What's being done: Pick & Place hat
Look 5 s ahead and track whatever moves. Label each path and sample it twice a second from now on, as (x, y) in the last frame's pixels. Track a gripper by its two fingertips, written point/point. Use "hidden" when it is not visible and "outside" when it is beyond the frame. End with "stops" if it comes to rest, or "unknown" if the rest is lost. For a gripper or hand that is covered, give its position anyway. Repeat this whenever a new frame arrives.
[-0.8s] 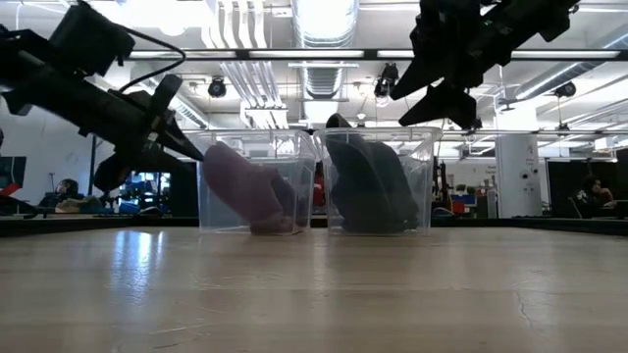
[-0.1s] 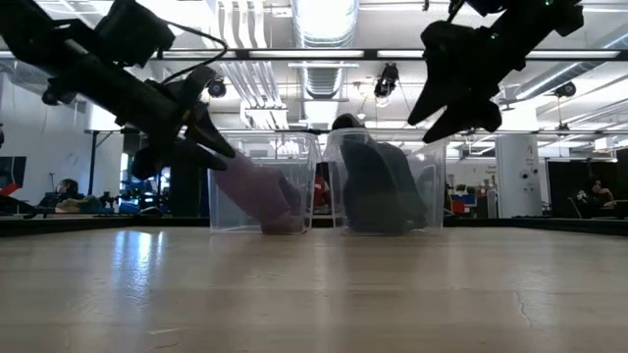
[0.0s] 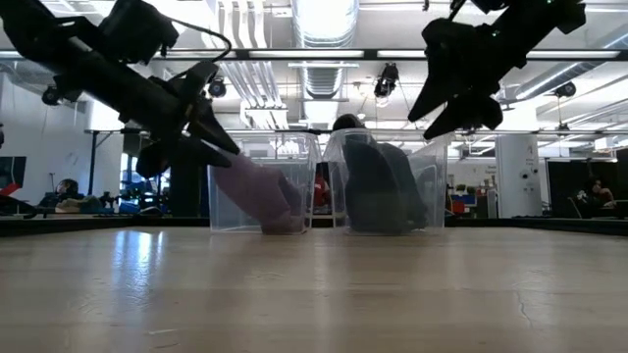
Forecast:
robot's left gripper: (232, 159)/(239, 149) (232, 153)/(238, 142) (231, 154)/(238, 143) (229, 157)/(235, 146) (229, 157)/(235, 146) (229, 157)/(235, 146) (217, 101)/(216, 82) outside (151, 24)/(140, 5) (149, 55)/(144, 36) (141, 81)/(135, 63)
robot's right gripper: (410, 121)/(424, 138) (393, 109)/(406, 127) (389, 69)/(397, 96) (485, 109)/(500, 127) (454, 148)/(477, 155) (442, 150)/(464, 157) (466, 43)/(464, 73) outside/(483, 40) (535, 4)/(501, 49) (534, 42)/(504, 84) (539, 28)/(507, 71)

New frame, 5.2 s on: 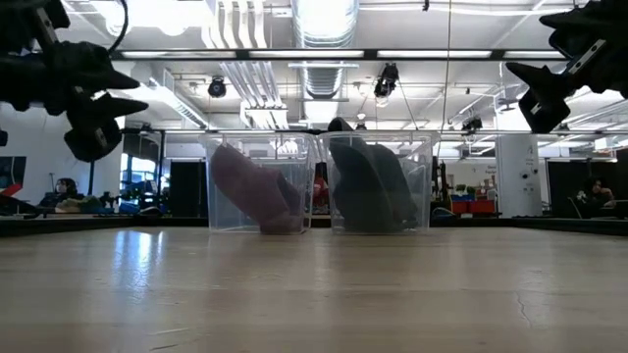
robot's left gripper: (139, 106)/(134, 89) (142, 103)/(136, 86) (148, 92)/(141, 75) (148, 92)/(141, 75) (139, 83)/(128, 67) (154, 95)/(145, 89) (155, 90)/(146, 83) stops
robot's right gripper: (540, 23)/(508, 65) (530, 27)/(502, 68) (500, 52)/(484, 86) (497, 58)/(482, 91) (497, 60)/(482, 93) (497, 61)/(482, 94) (497, 61)/(482, 94) (497, 61)/(482, 94) (516, 46)/(491, 74) (521, 67)/(494, 89) (521, 67)/(494, 89)

